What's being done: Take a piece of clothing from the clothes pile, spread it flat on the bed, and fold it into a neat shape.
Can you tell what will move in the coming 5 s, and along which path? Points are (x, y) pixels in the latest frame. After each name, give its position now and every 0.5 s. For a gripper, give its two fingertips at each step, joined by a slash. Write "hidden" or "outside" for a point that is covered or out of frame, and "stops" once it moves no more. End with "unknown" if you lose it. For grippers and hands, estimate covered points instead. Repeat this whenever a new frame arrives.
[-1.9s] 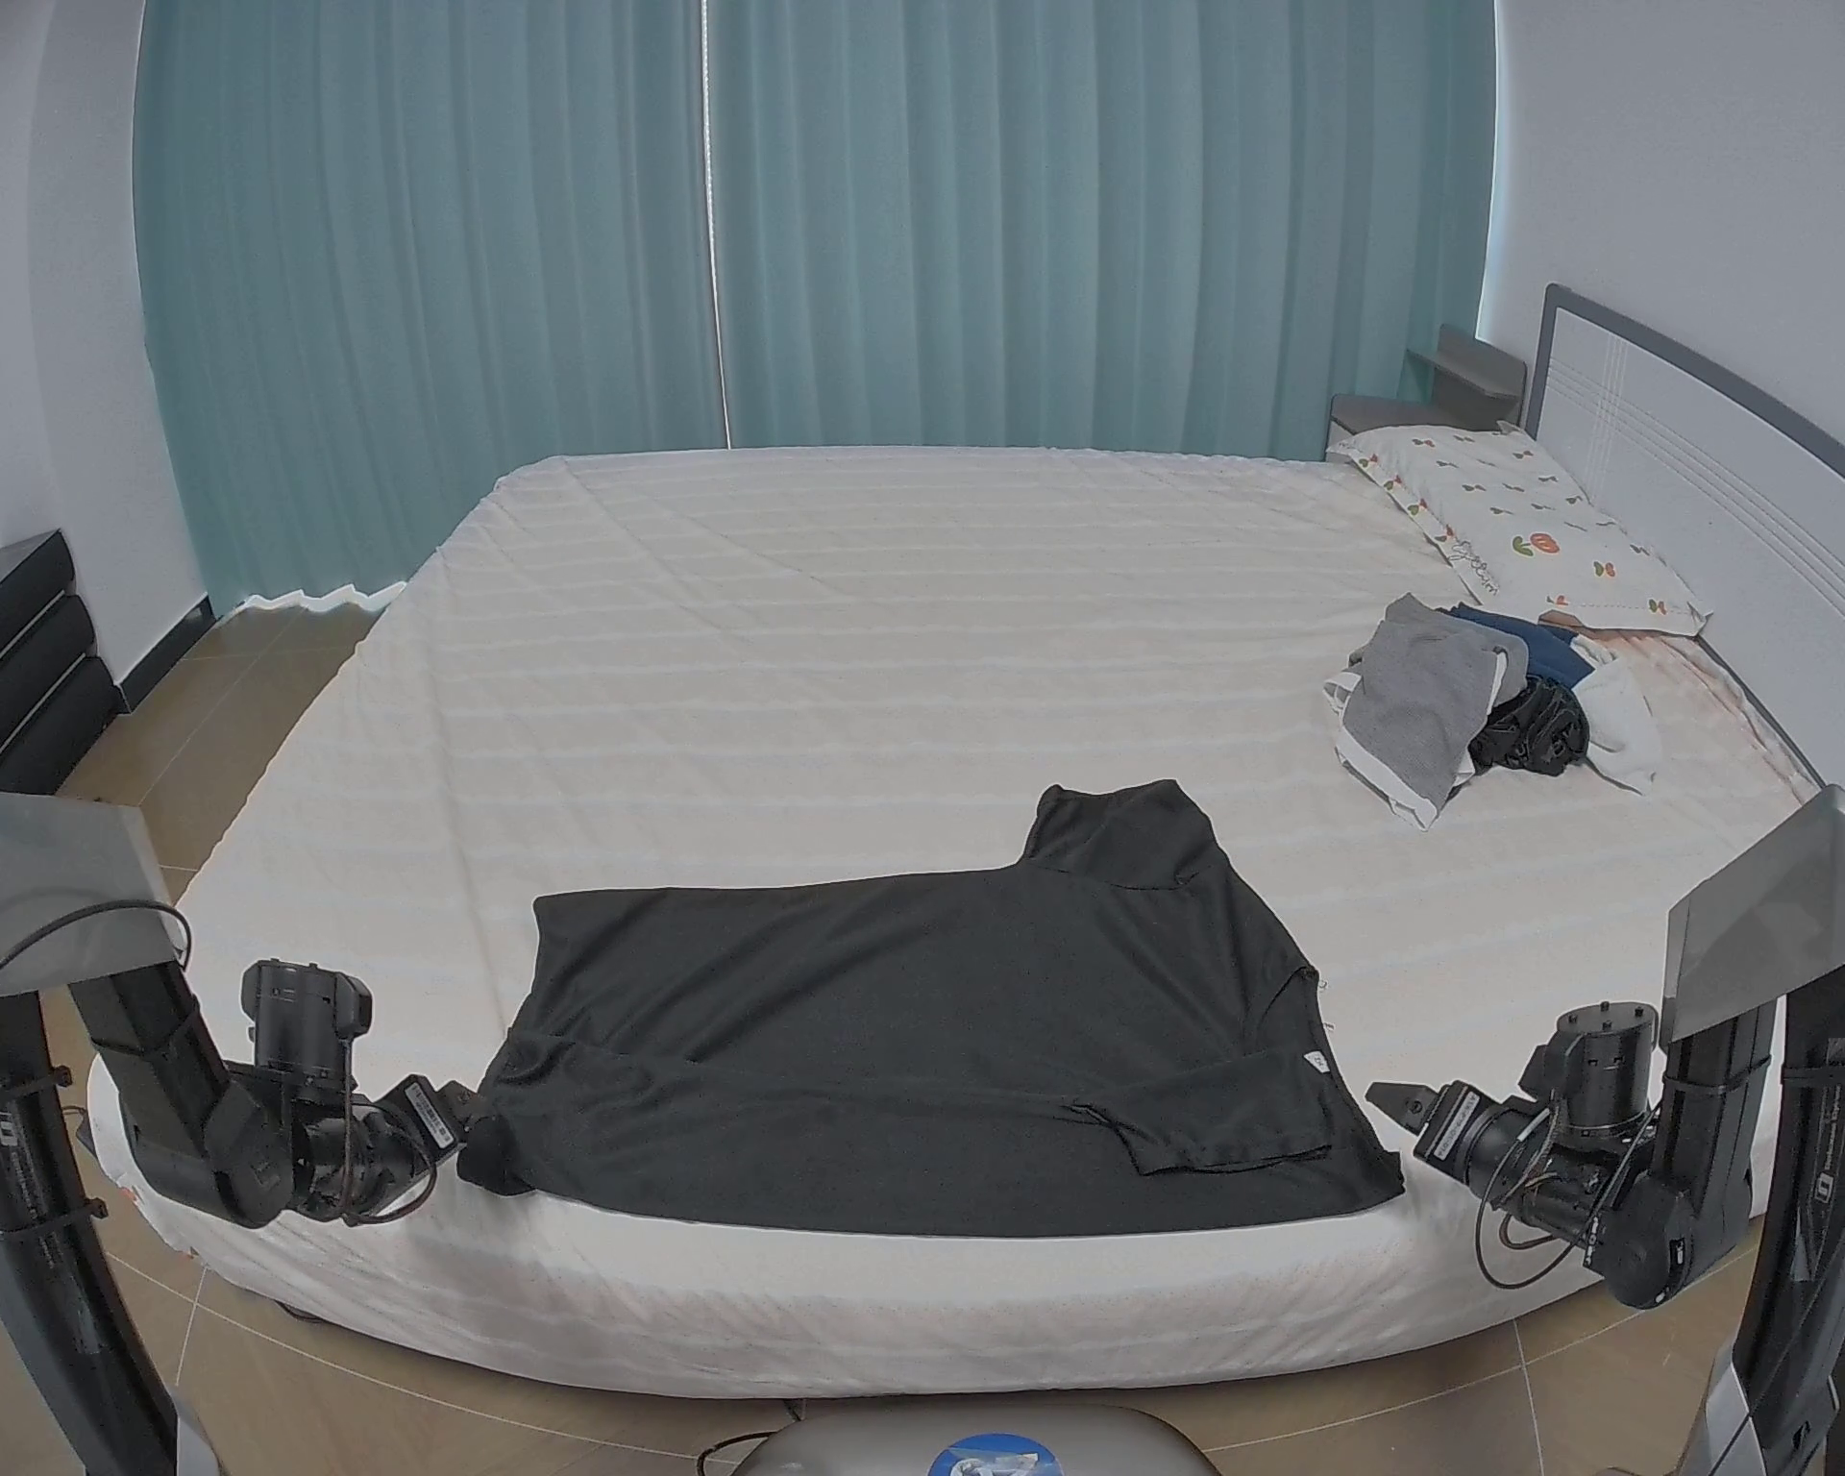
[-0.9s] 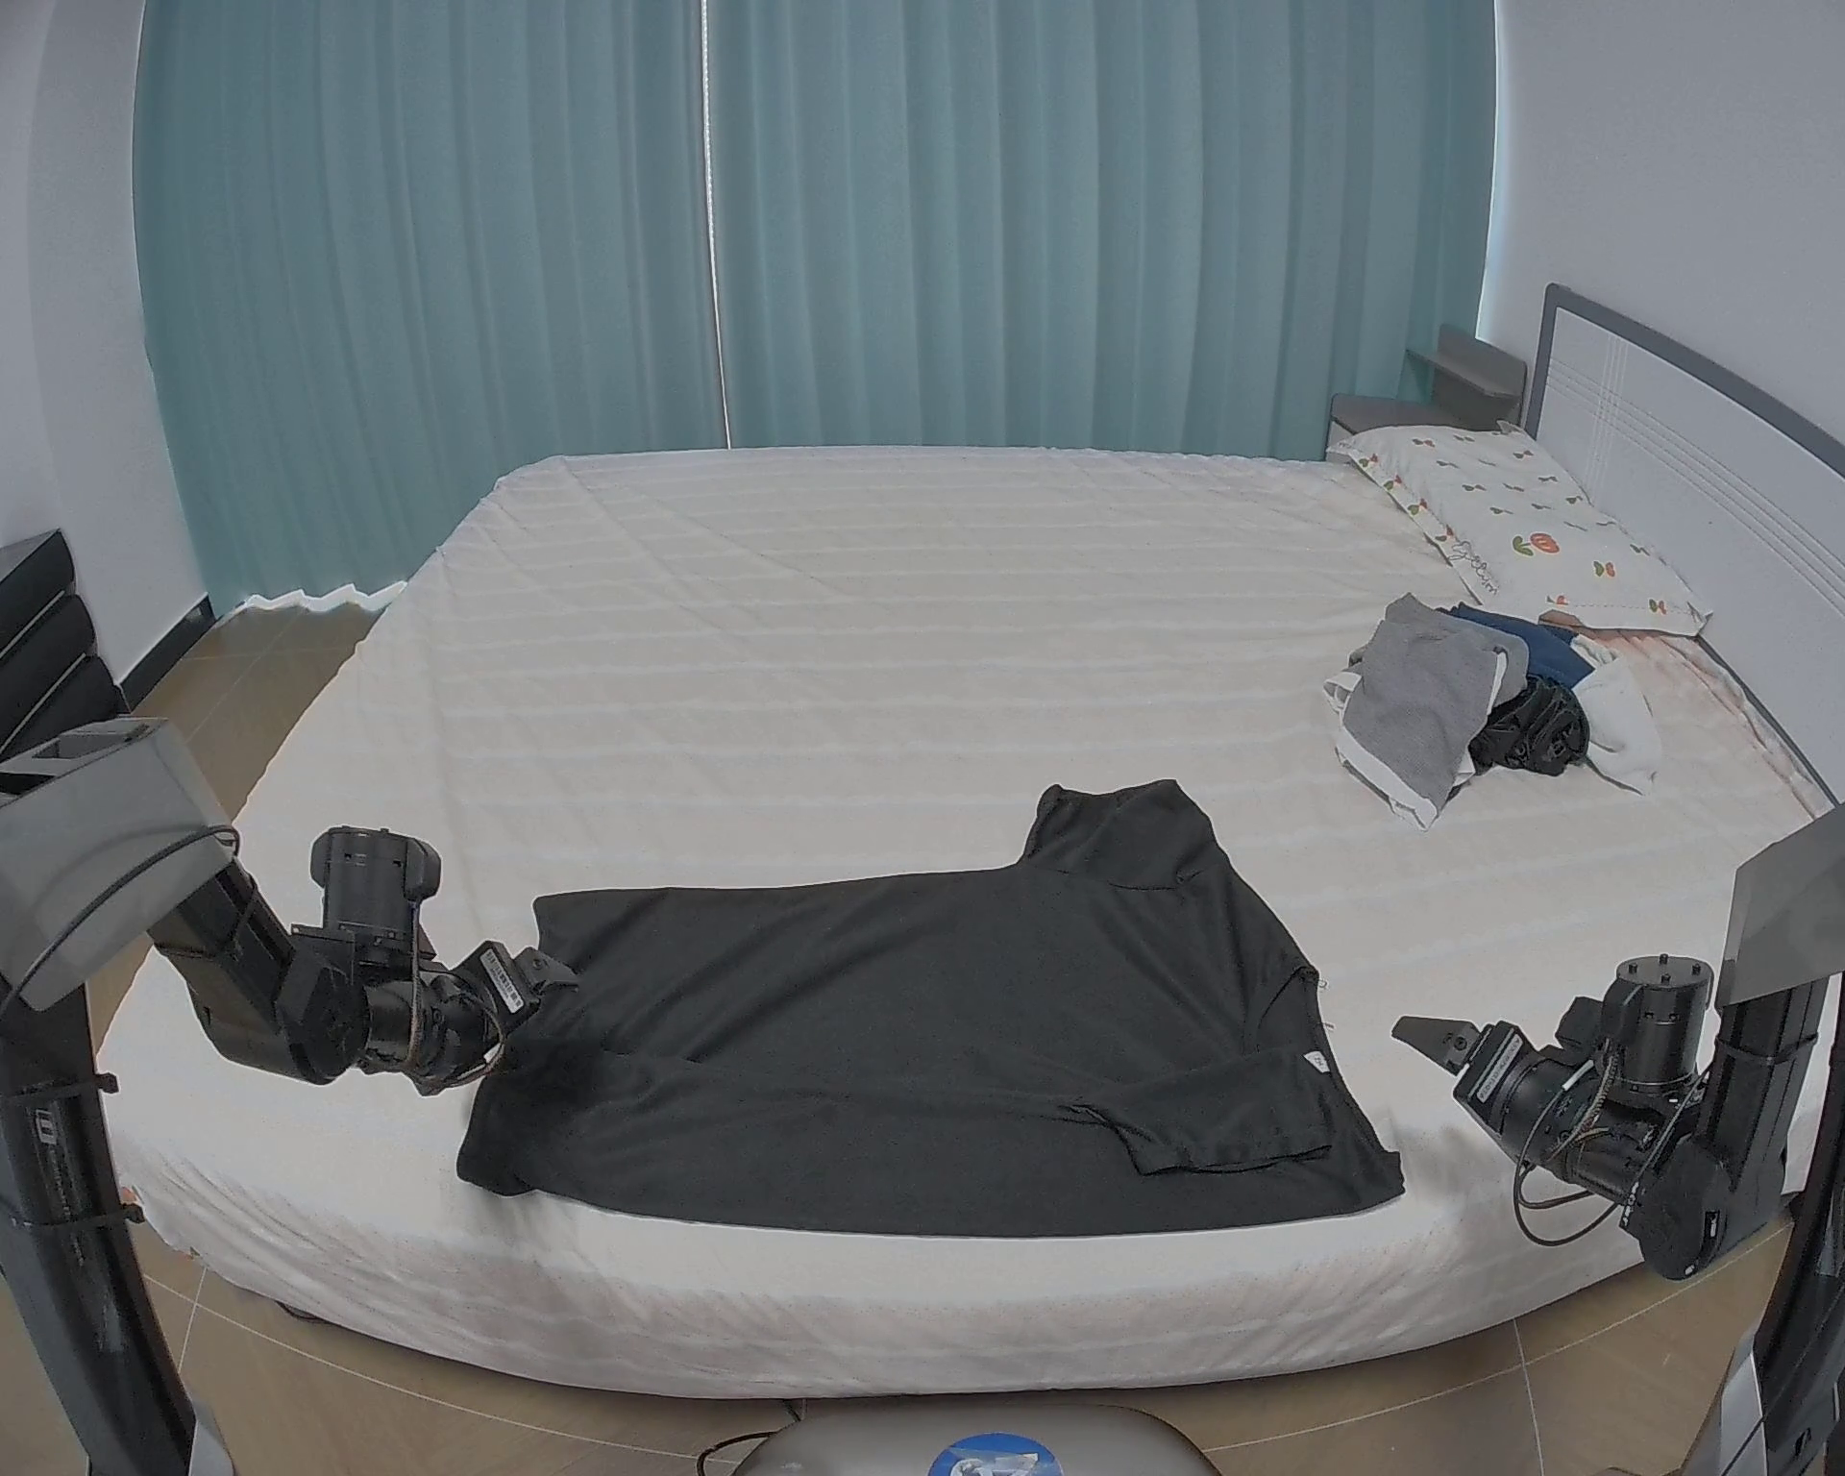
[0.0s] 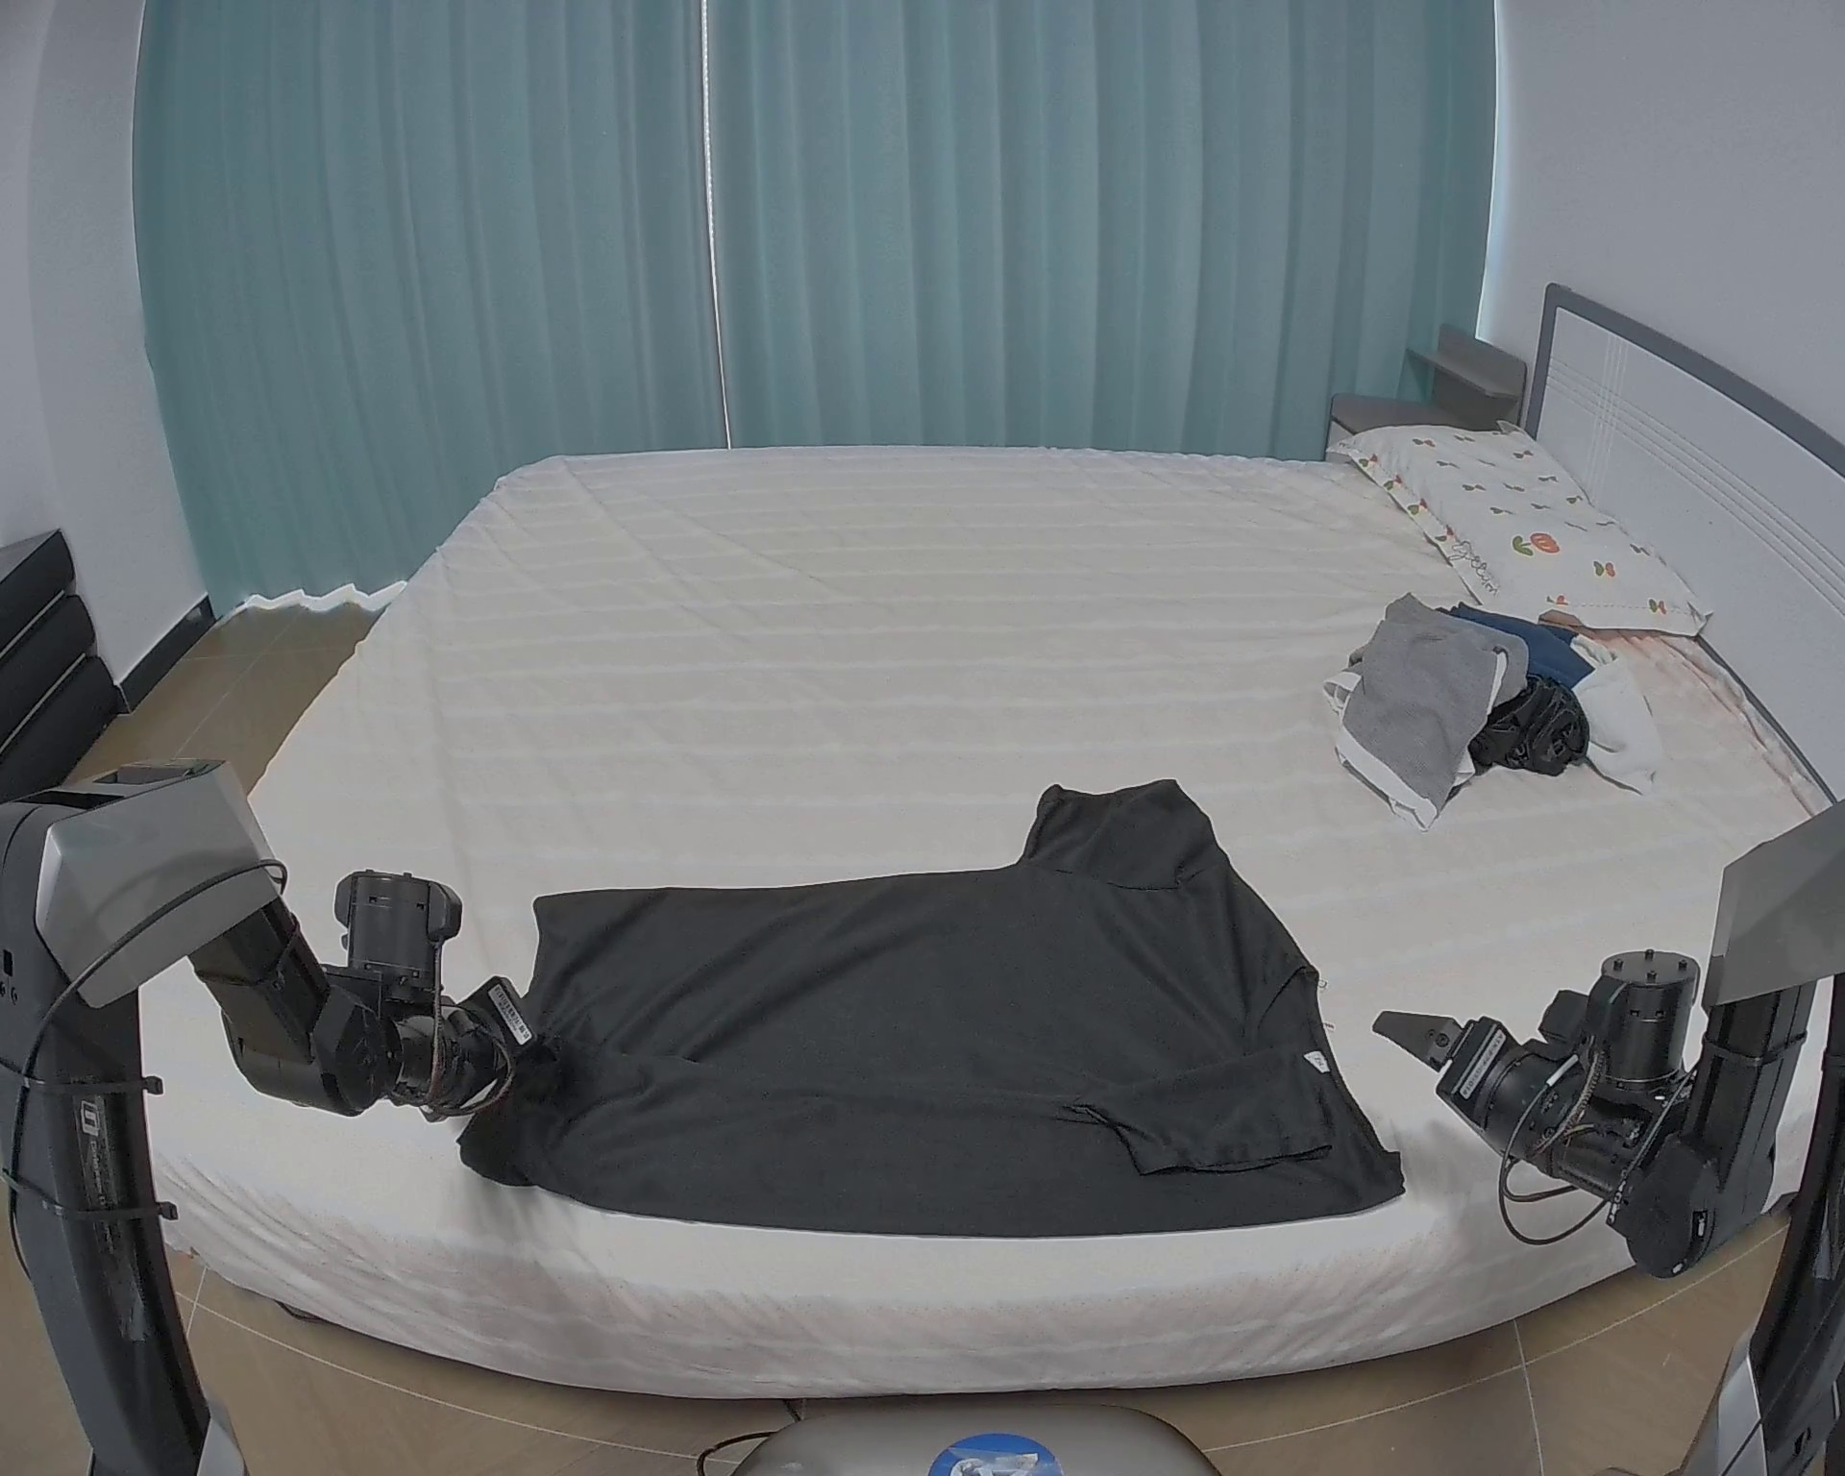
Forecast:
robot's left gripper: (515, 1049)/(523, 1043) (496, 1064)/(501, 1060) (495, 1068)/(500, 1063) (496, 1068)/(500, 1064) (495, 1071)/(500, 1067) (496, 1073)/(500, 1069) (459, 1103)/(538, 1036) (455, 1073)/(519, 983) (439, 1046)/(487, 945) stops
robot's right gripper: (1386, 1014)/(1451, 1079) (1297, 1027)/(1371, 1069) (1260, 1029)/(1338, 1059) (1266, 1048)/(1304, 1061) (1310, 1021)/(1314, 1023) (1317, 1015)/(1321, 1017) (1291, 1007)/(1345, 1031) (1271, 1003)/(1339, 1072) (1212, 1075)/(1281, 1152) (1191, 1067)/(1265, 1142) (1233, 1099)/(1237, 1103)

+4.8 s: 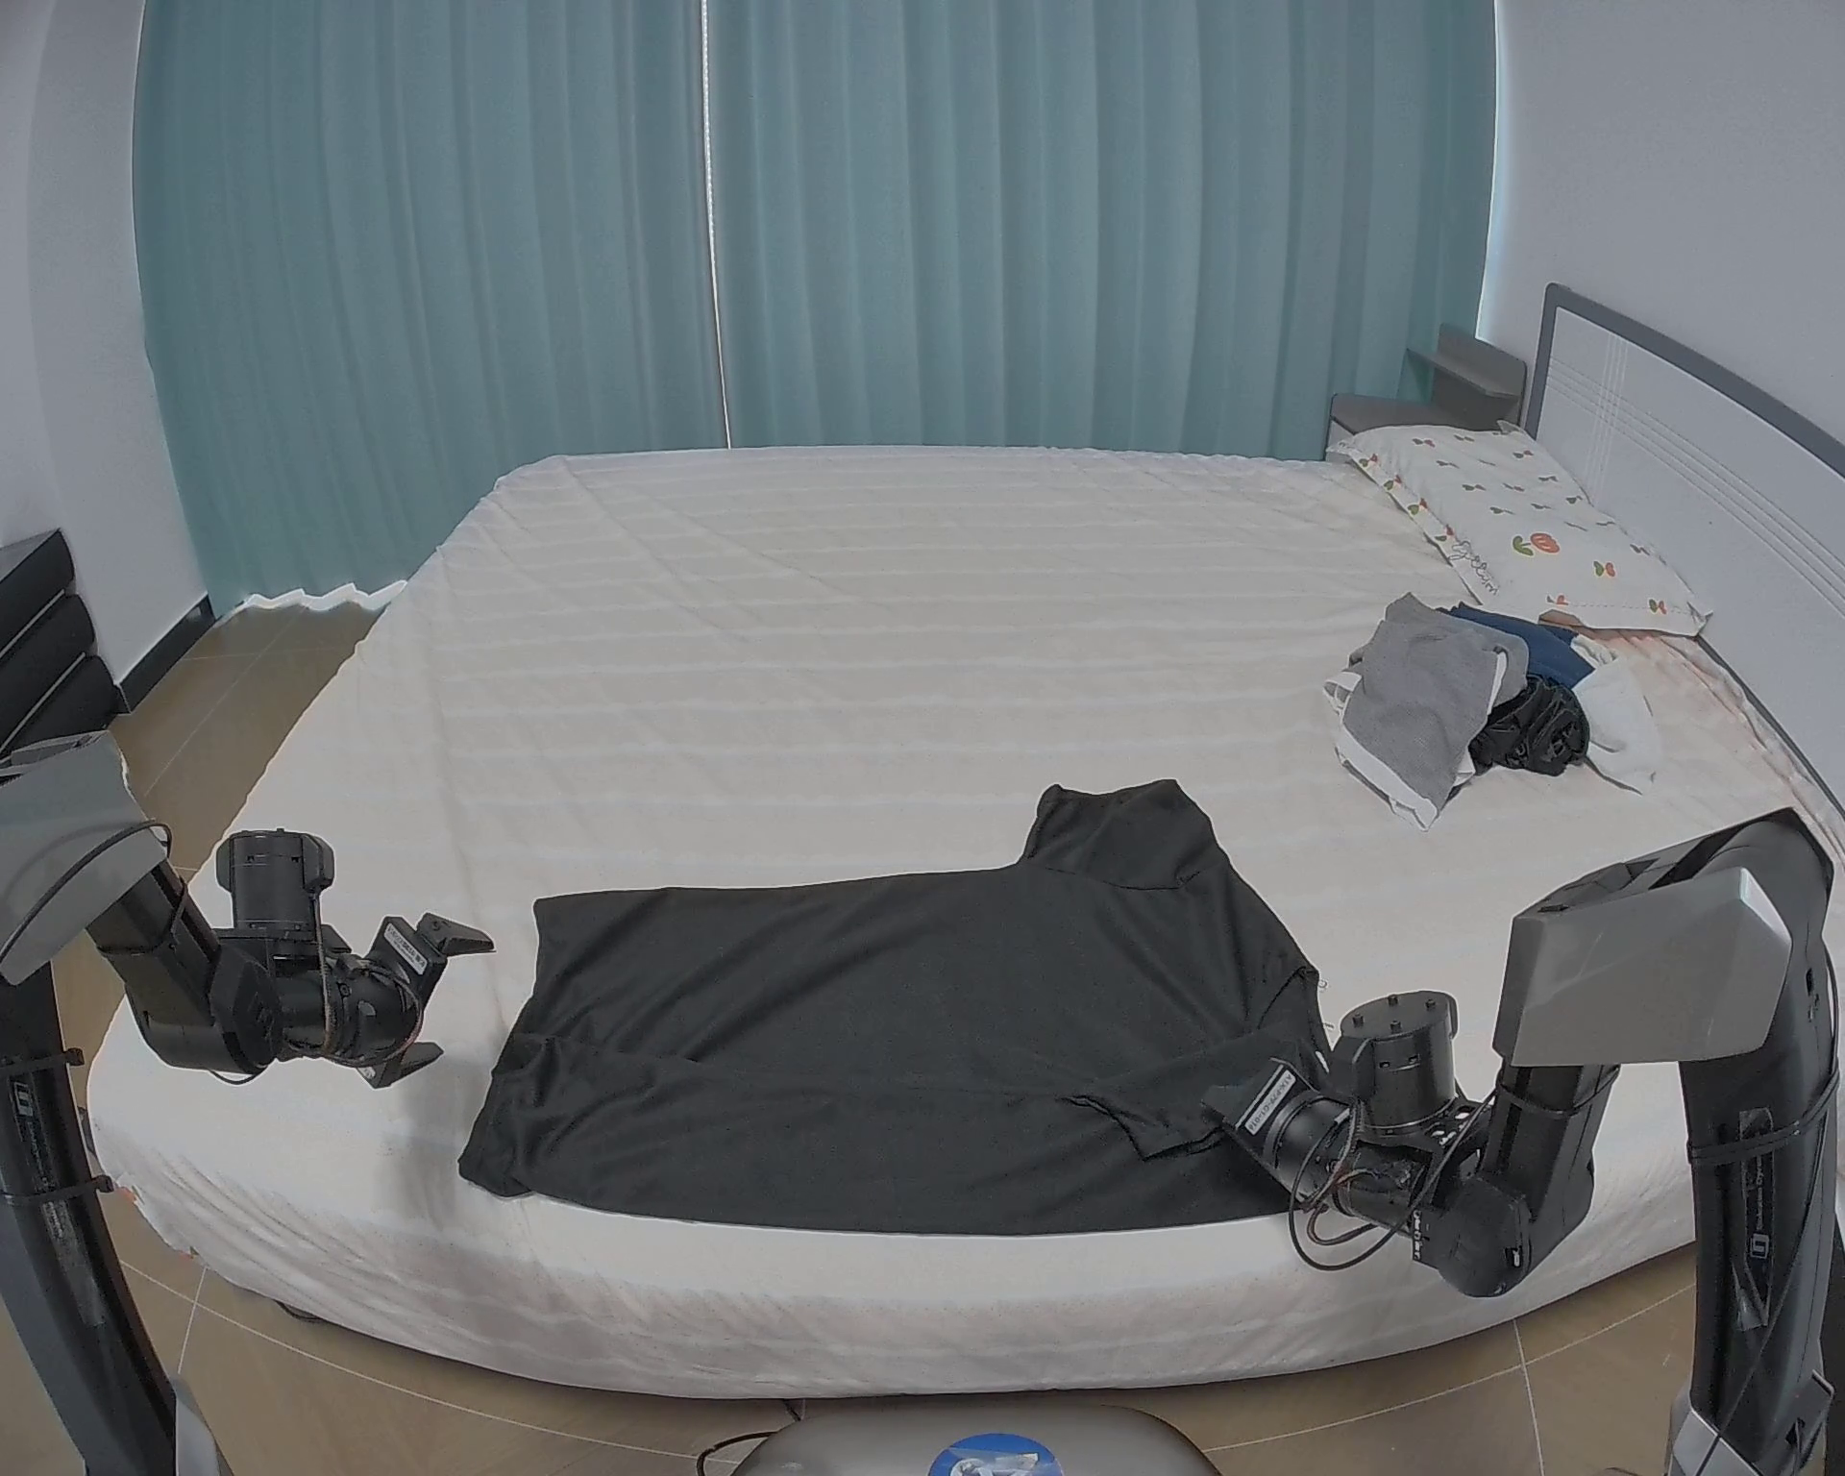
black T-shirt: (957, 1041) (957, 1041) (957, 1041) (957, 1041) (957, 1041) (957, 1041) (957, 1049) (957, 1067) (971, 1079) stops
robot's left gripper: (438, 1044)/(488, 944) (438, 1044)/(488, 944) (438, 1045)/(488, 945) (439, 1046)/(489, 946) (439, 1046)/(490, 946) (440, 1046)/(490, 947) (425, 1035)/(478, 936) (435, 1034)/(491, 937) (437, 1040)/(494, 945) (457, 1042)/(519, 948) (482, 1050)/(548, 958)
robot's right gripper: (1215, 1084)/(1243, 1111) (1233, 1103)/(1237, 1107) (1250, 1129)/(1255, 1132) (1228, 1147)/(1287, 1186) (1254, 1101)/(1337, 1169) (1274, 1088)/(1352, 1159) (1323, 1051)/(1392, 1131) stops

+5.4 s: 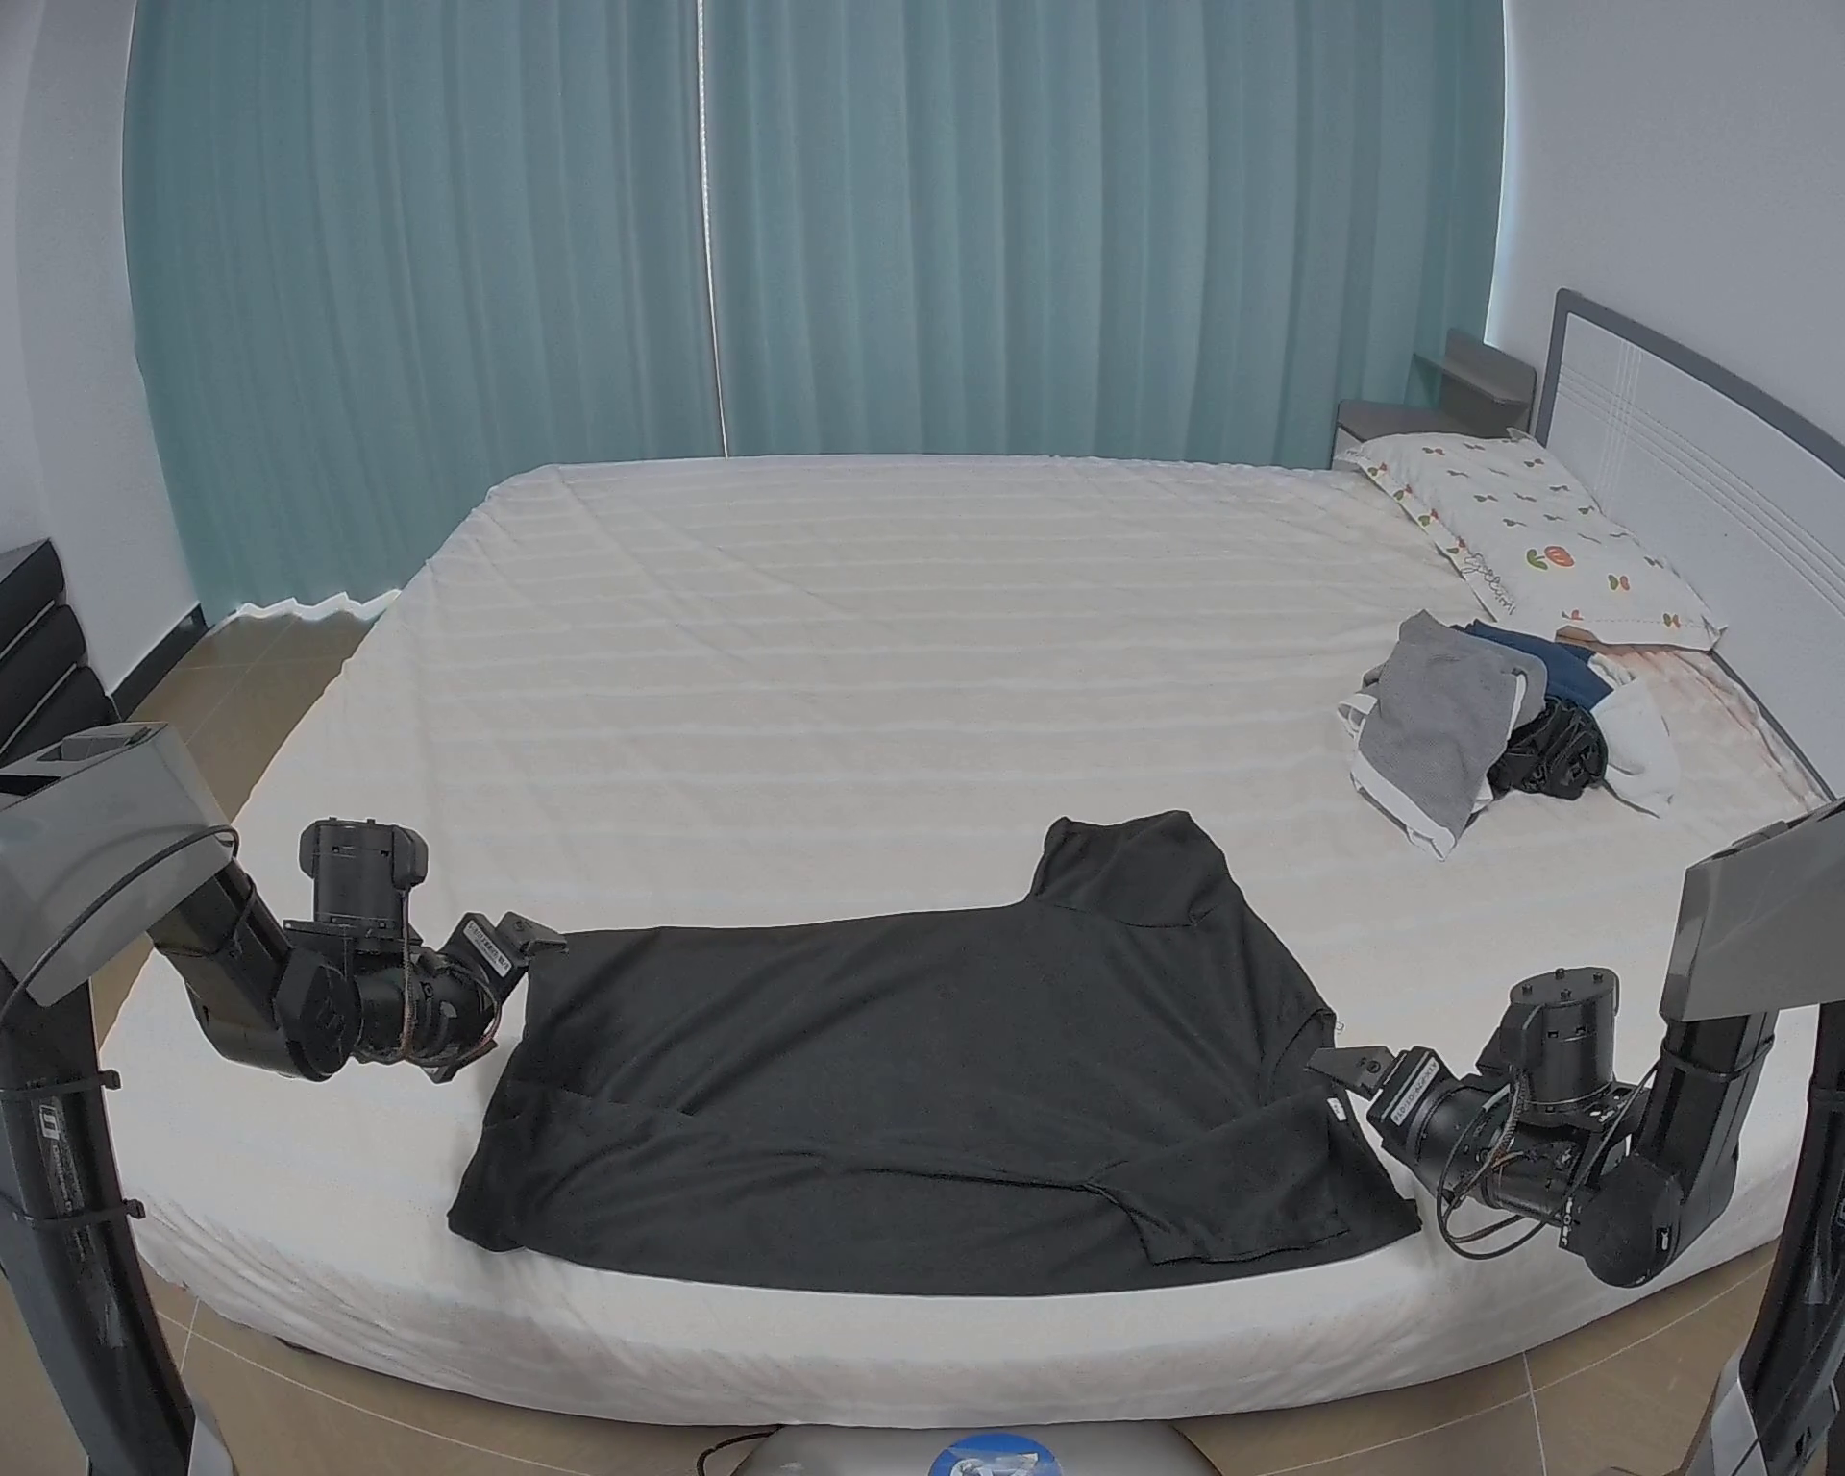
robot's left gripper: (492, 1037)/(559, 943) (485, 952)/(564, 871) (510, 969)/(590, 897) (526, 977)/(589, 920) (541, 941)/(545, 936) (531, 948)/(535, 943) (527, 961)/(531, 956) (525, 964)/(529, 959) (519, 956)/(522, 951) (508, 938)/(513, 933) (488, 921)/(493, 916)
robot's right gripper: (1322, 1052)/(1390, 1131) (1323, 1054)/(1391, 1134) (1321, 1056)/(1391, 1135) (1320, 1055)/(1389, 1133) (1275, 983)/(1353, 1047) (1225, 870)/(1316, 911) (1188, 830)/(1280, 860) (1172, 837)/(1259, 869) (1226, 838)/(1230, 840) (1250, 816)/(1255, 818) (1273, 775)/(1278, 777)

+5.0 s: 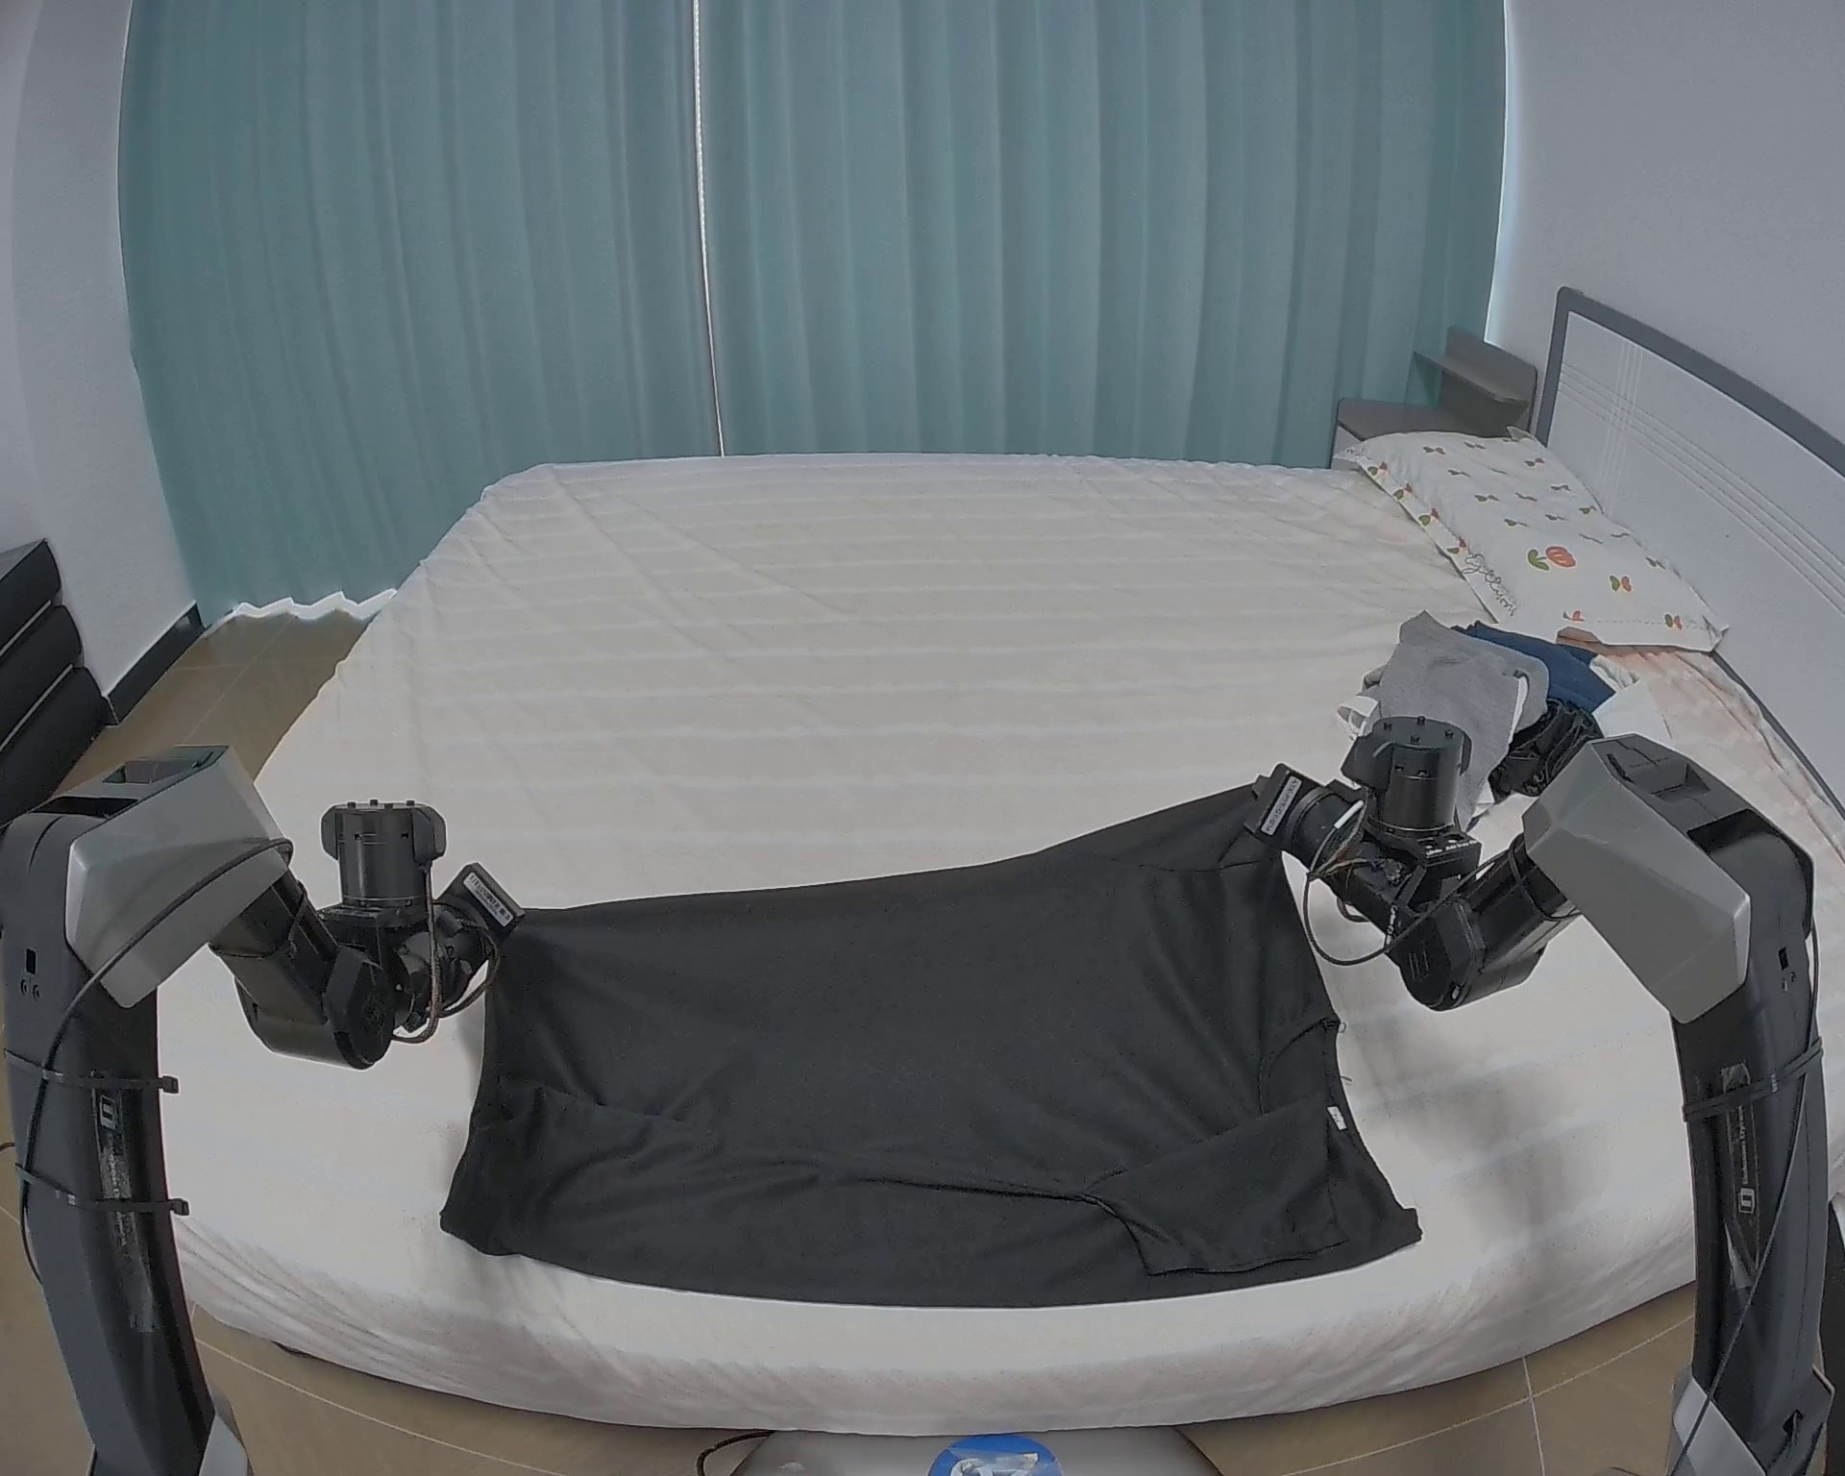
black T-shirt: (951, 1064) (946, 1063) (941, 1072) (939, 1086) (936, 1101) (933, 1127) (931, 1141) (933, 1152) stops
robot's left gripper: (488, 921)/(493, 916) (476, 909)/(480, 904) (471, 903)/(475, 899) (481, 915)/(485, 910) (478, 926)/(482, 921) (478, 957)/(483, 953) (482, 1004)/(487, 1002) (482, 1079)/(487, 1078) (487, 1109)/(495, 1107) (433, 1136)/(525, 1109) (418, 1051)/(498, 1001)
robot's right gripper: (1273, 775)/(1278, 777) (1285, 786)/(1290, 788) (1283, 803)/(1288, 805) (1293, 840)/(1297, 842) (1313, 869)/(1317, 871) (1313, 946)/(1317, 948) (1335, 1005)/(1339, 1007) (1347, 1085)/(1351, 1086) (1350, 1134)/(1354, 1135) (1326, 1099)/(1400, 1138) (1339, 1008)/(1393, 1076)

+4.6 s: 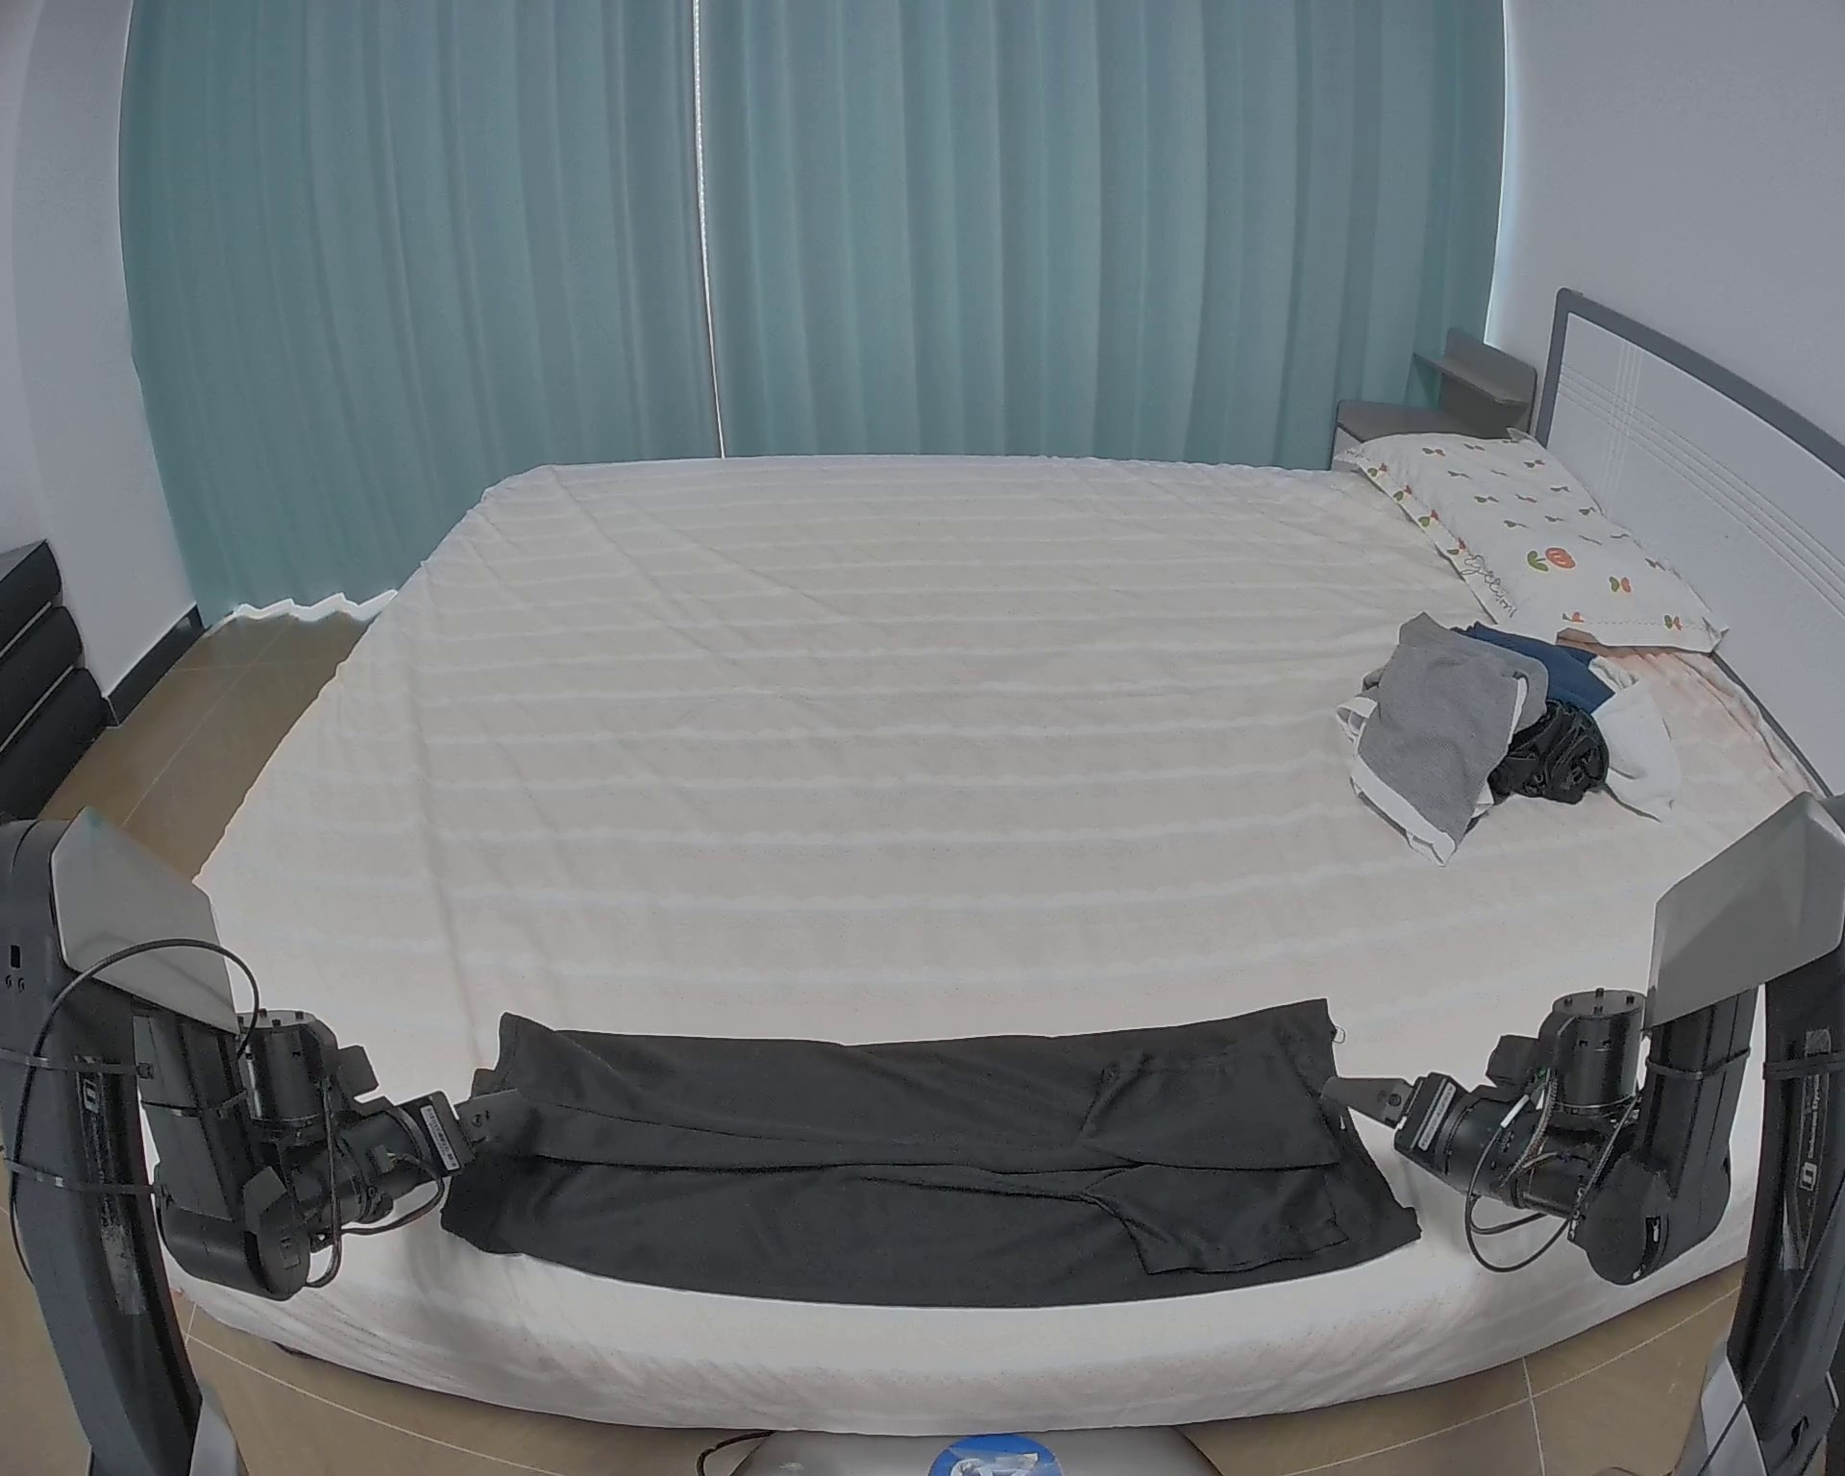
robot's left gripper: (424, 1125)/(515, 1096) (428, 1038)/(510, 984) (470, 1039)/(543, 968) (503, 1035)/(507, 1031) (481, 1045)/(485, 1041) stops
robot's right gripper: (1333, 1080)/(1402, 1128) (1337, 1001)/(1389, 1071) (1322, 1008)/(1372, 1079) (1321, 1012)/(1371, 1083) (1322, 999)/(1372, 1069) (1304, 974)/(1353, 1045) (1277, 995)/(1334, 1056) (1307, 1018)/(1310, 1021) (1332, 1001)/(1335, 1005) stops

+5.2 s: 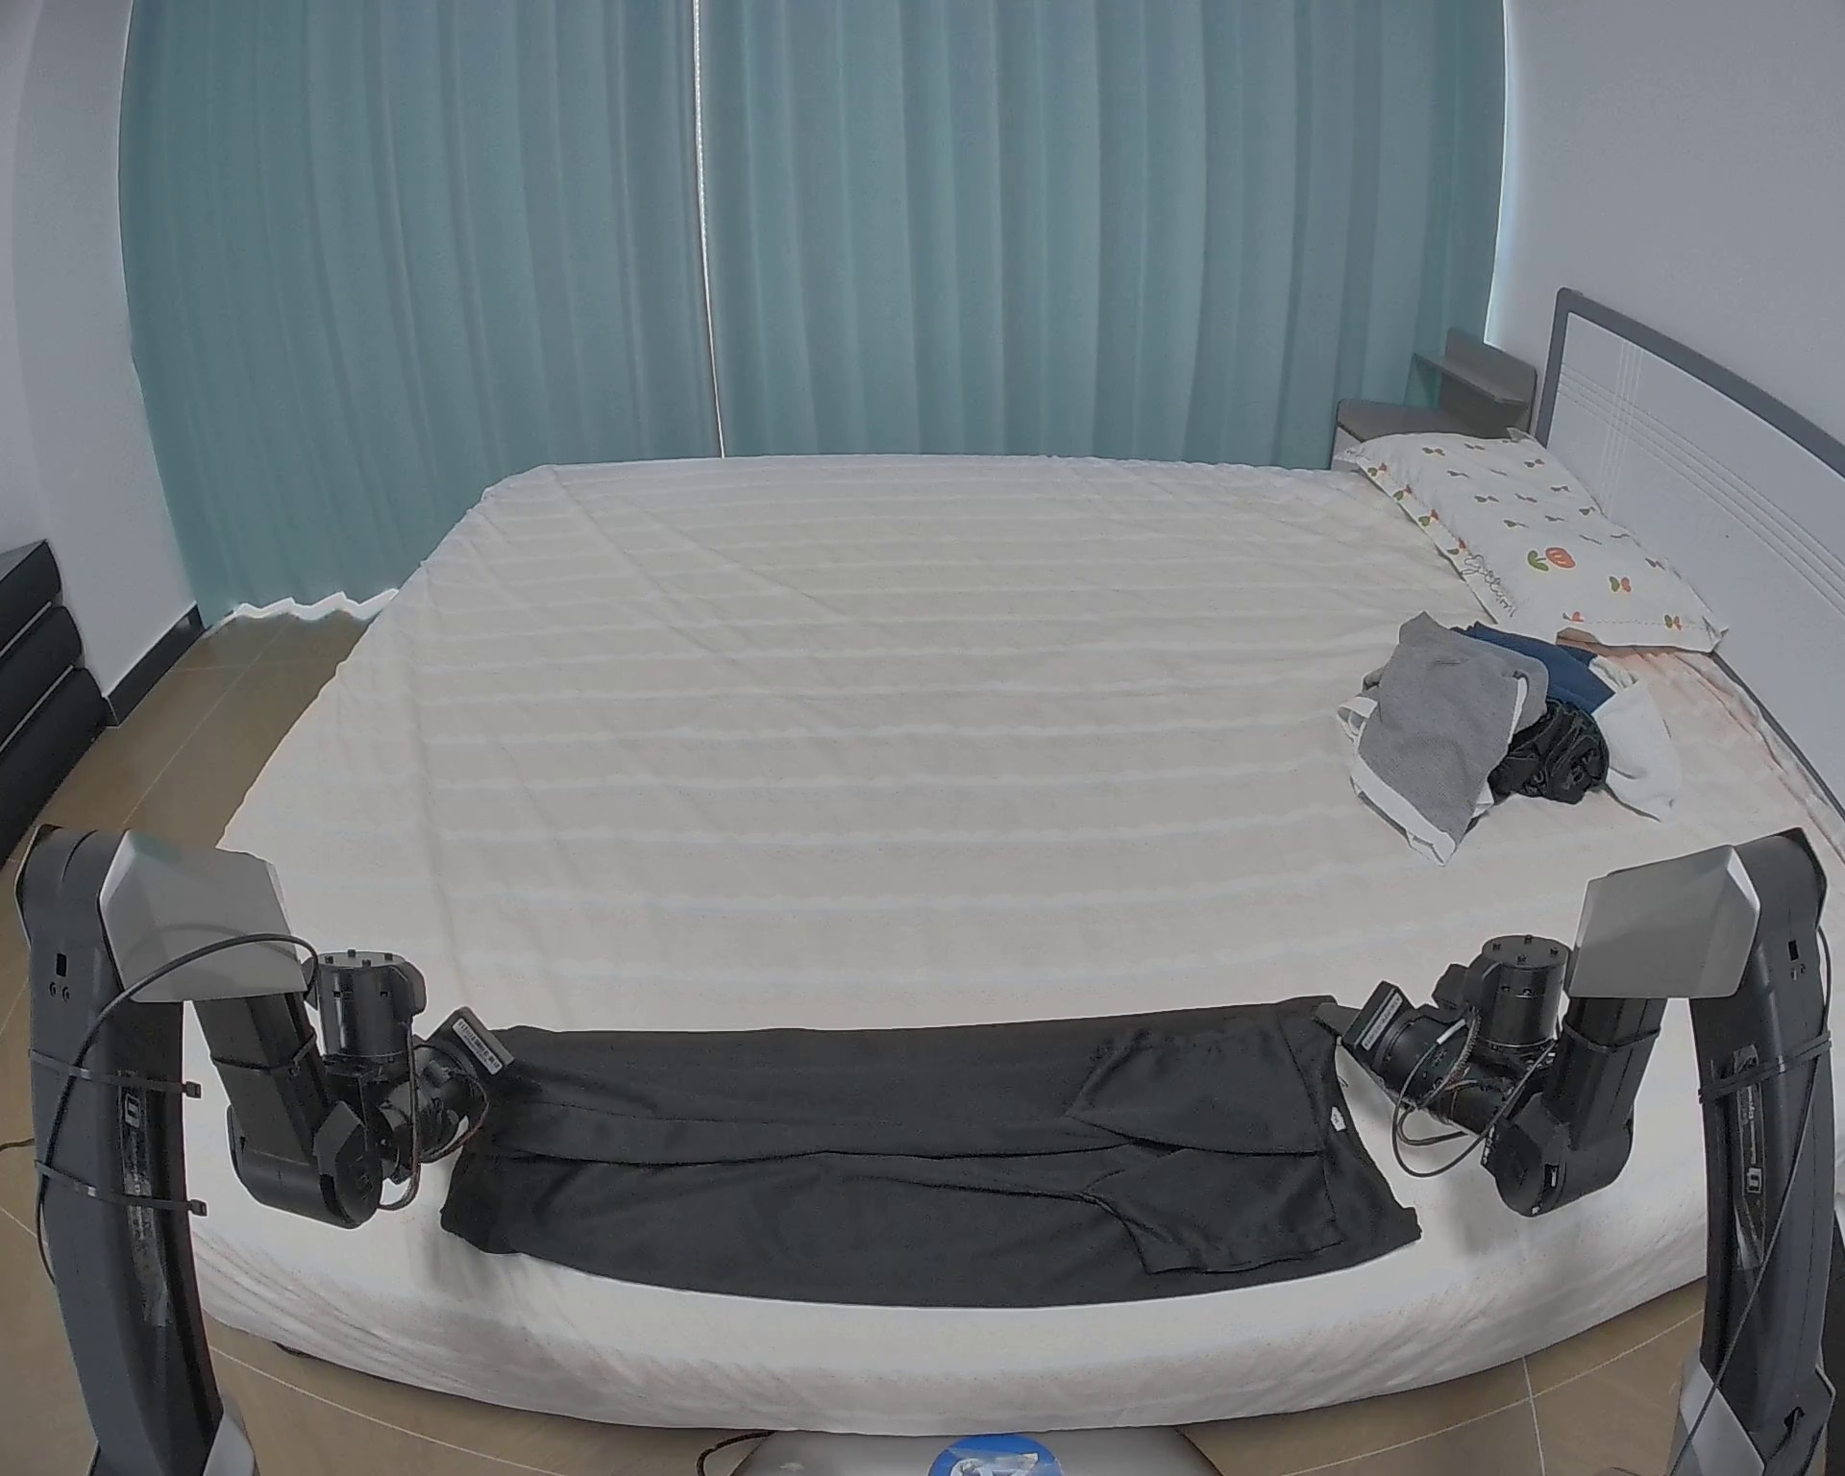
black T-shirt: (931, 1153) (931, 1153) (931, 1153) (931, 1153) (931, 1153) (931, 1153) (931, 1153) (931, 1153) (931, 1153) (925, 1153) (977, 1153)
robot's left gripper: (480, 1053)/(488, 1046) (448, 1085)/(520, 1013) (449, 1084)/(518, 1009) (453, 1083)/(518, 1005) (455, 1080)/(521, 1002) (456, 1079)/(521, 1001) (456, 1079)/(521, 1000) (456, 1079)/(522, 1001) (459, 1085)/(527, 1008) (442, 1081)/(511, 1002) (440, 1081)/(510, 1005)
robot's right gripper: (1328, 1002)/(1331, 1005) (1306, 980)/(1354, 1033) (1308, 979)/(1364, 1045) (1251, 1003)/(1312, 1059) (1256, 1030)/(1279, 1049) (1257, 1020)/(1260, 1023) (1260, 983)/(1263, 986) (1267, 997)/(1271, 1000) (1259, 943)/(1328, 992) (1205, 942)/(1297, 980) (1158, 977)/(1265, 1000)

